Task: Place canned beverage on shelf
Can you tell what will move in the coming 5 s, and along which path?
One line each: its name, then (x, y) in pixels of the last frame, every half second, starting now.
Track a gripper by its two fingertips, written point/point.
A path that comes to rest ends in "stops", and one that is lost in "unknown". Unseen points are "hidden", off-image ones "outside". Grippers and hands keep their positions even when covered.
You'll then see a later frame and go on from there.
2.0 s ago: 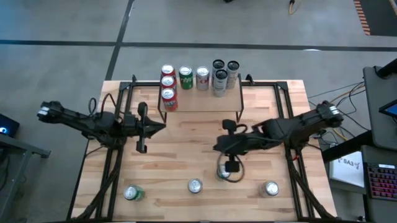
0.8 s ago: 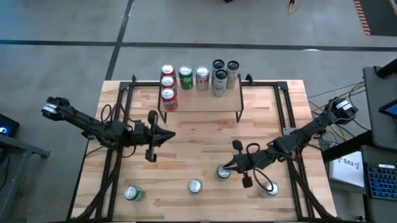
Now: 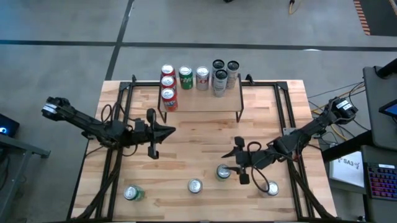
green soda can: (223, 173) (223, 173) (223, 173) (225, 175) (226, 175) (225, 174) (224, 171) (223, 165) (215, 146) (202, 133) (200, 122)
robot's left gripper: (175, 129)/(175, 129) (175, 129)/(175, 129) (175, 129)/(175, 129) (175, 129)/(175, 129) (175, 129)/(175, 129) (175, 130)/(175, 130) (176, 130)/(176, 130) (174, 128)/(174, 128) (165, 123)/(165, 123) (162, 122)/(162, 122) (160, 119)/(160, 119)
robot's right gripper: (222, 168)/(221, 159) (226, 175)/(224, 158) (225, 176)/(223, 159) (226, 179)/(224, 162) (230, 182)/(228, 165) (226, 181)/(225, 165) (222, 178)/(221, 166) (221, 171)/(220, 158) (212, 152)/(211, 139) (200, 141)/(197, 128) (198, 115)/(197, 103)

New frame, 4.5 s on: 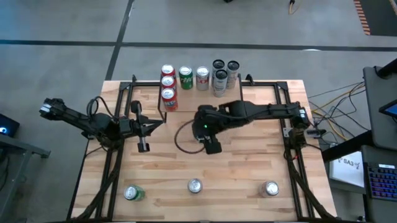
green soda can: (202, 133) (200, 122) (199, 110) (197, 101) stops
robot's left gripper: (162, 122)/(162, 122) (160, 119)/(160, 119) (160, 119)/(160, 119) (160, 119)/(160, 119) (160, 119)/(160, 119) (160, 119)/(160, 119) (160, 119)/(160, 119) (160, 119)/(160, 119) (160, 119)/(160, 119) (170, 119)/(170, 119) (187, 116)/(187, 116)
robot's right gripper: (200, 141)/(197, 128) (198, 115)/(197, 103) (196, 105)/(197, 94) (195, 104)/(196, 93) (195, 104)/(196, 91) (194, 103)/(195, 90) (193, 102)/(194, 89) (193, 102)/(195, 88) (193, 99)/(195, 84) (196, 105)/(196, 91) (206, 103)/(206, 101)

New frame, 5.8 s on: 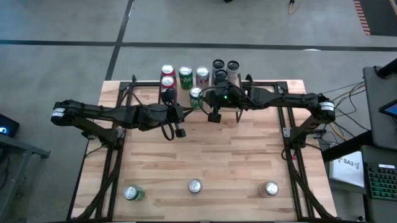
robot's left gripper: (193, 109)/(193, 109) (196, 111)/(196, 111) (197, 100)/(197, 100) (196, 97)/(196, 97) (206, 99)/(206, 99) (203, 96)/(203, 96) (200, 94)/(200, 94) (199, 94)/(199, 94) (195, 94)/(195, 94) (178, 94)/(178, 94) (169, 94)/(169, 94)
robot's right gripper: (202, 99)/(202, 99) (203, 94)/(203, 94) (208, 96)/(208, 96) (208, 97)/(208, 97) (210, 99)/(210, 99) (211, 99)/(211, 99) (212, 99)/(212, 99) (212, 99)/(212, 99) (209, 100)/(209, 100) (200, 94)/(200, 94) (200, 95)/(200, 95)

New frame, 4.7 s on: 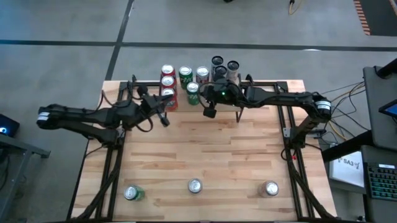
robot's left gripper: (173, 94)/(173, 94) (169, 95)/(169, 95) (165, 95)/(165, 95) stops
robot's right gripper: (200, 94)/(200, 94) (200, 93)/(200, 93) (207, 60)/(207, 60) (215, 47)/(215, 47) (214, 54)/(214, 54) (215, 57)/(215, 57) (215, 62)/(215, 62) (219, 57)/(219, 57) (220, 61)/(220, 61) (219, 64)/(219, 64) (216, 59)/(216, 59)

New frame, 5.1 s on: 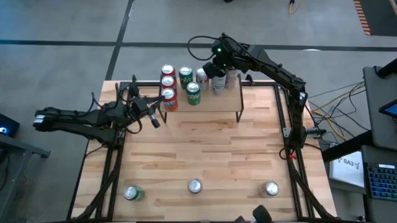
robot's right gripper: (215, 60)/(215, 60) (214, 63)/(214, 63) (214, 64)/(214, 64) (214, 64)/(214, 64) (208, 61)/(208, 61) (207, 66)/(207, 66) (210, 65)/(210, 65) (209, 63)/(209, 63) (207, 66)/(207, 66) (207, 66)/(207, 66) (210, 65)/(210, 65)

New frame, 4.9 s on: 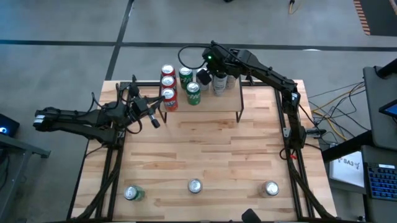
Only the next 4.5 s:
robot's left gripper: (165, 96)/(165, 96) (165, 96)/(165, 96) (165, 96)/(165, 96) (165, 96)/(165, 96) (165, 102)/(165, 102) (157, 101)/(157, 101) stops
robot's right gripper: (210, 65)/(210, 65) (210, 66)/(210, 66) (207, 67)/(207, 67) (201, 91)/(201, 91) (197, 109)/(197, 109) (199, 109)/(199, 109) (200, 102)/(200, 102) (202, 96)/(202, 96) (200, 96)/(200, 95) (198, 95)/(198, 95)

